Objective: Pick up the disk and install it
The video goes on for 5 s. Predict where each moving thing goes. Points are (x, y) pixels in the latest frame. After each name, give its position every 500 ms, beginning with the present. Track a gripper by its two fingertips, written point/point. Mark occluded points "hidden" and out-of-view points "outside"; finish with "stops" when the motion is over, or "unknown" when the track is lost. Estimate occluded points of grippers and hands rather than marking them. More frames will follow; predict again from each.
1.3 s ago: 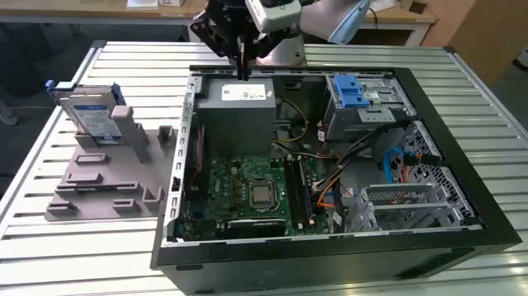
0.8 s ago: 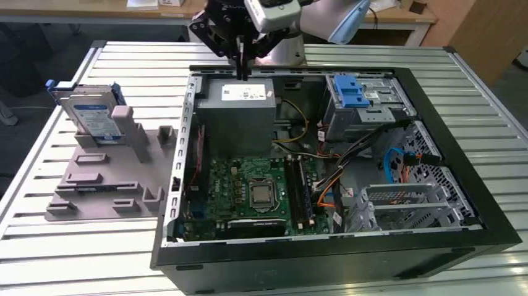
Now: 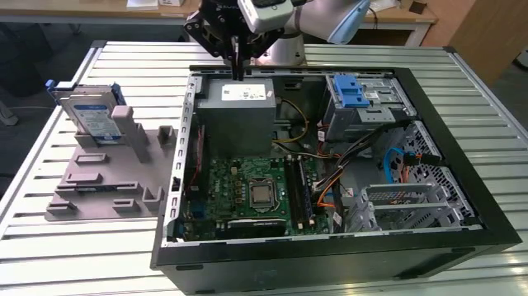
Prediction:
gripper: (241, 79)/(238, 79) (238, 80)/(235, 80) (236, 80)/(232, 80) (233, 80)/(230, 80) (230, 81)/(226, 81) (227, 81)/(223, 81) (224, 81)/(220, 81) (221, 82)/(218, 82) (218, 82)/(215, 82) (215, 82)/(212, 82) (213, 83)/(209, 83)

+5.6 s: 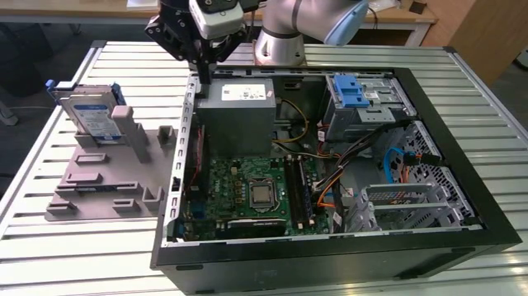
gripper: (210, 83)/(206, 83) (207, 83)/(204, 83) (204, 84)/(201, 84) (202, 84)/(199, 84) (199, 85)/(196, 84) (197, 85)/(194, 85) (194, 85)/(190, 85) (189, 86)/(185, 86) (184, 86)/(181, 86) (181, 86)/(177, 86) (177, 87)/(174, 87)

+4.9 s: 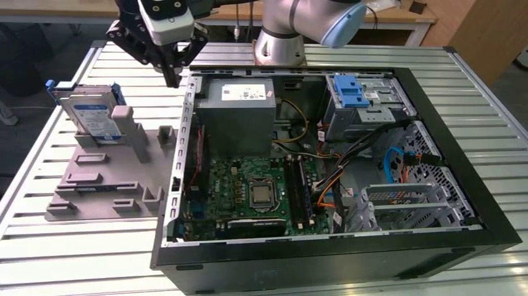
gripper: (178, 87)/(175, 87) (174, 87)/(171, 87) (171, 88)/(168, 88) (168, 88)/(165, 88) (165, 89)/(162, 88) (162, 89)/(159, 89) (159, 90)/(155, 89) (155, 90)/(152, 90) (152, 91)/(149, 90) (149, 91)/(146, 91) (146, 91)/(143, 91)

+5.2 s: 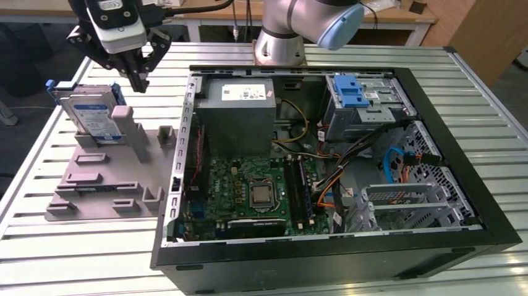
gripper: (145, 92)/(142, 91) (142, 92)/(139, 92) (139, 93)/(136, 92) (135, 93)/(131, 93) (129, 93)/(126, 93) (124, 94)/(120, 93) (118, 93)/(114, 93) (111, 91)/(108, 90) (105, 88)/(102, 87) (99, 86)/(96, 86) (95, 86)/(92, 86)

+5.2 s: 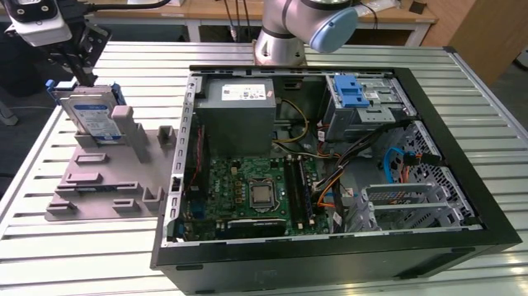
gripper: (93, 86)/(90, 86) (89, 86)/(86, 86) (85, 86)/(82, 86) (81, 86)/(78, 85) (77, 85)/(74, 85) (75, 83)/(71, 83) (72, 81)/(68, 81) (68, 81)/(65, 81) stops

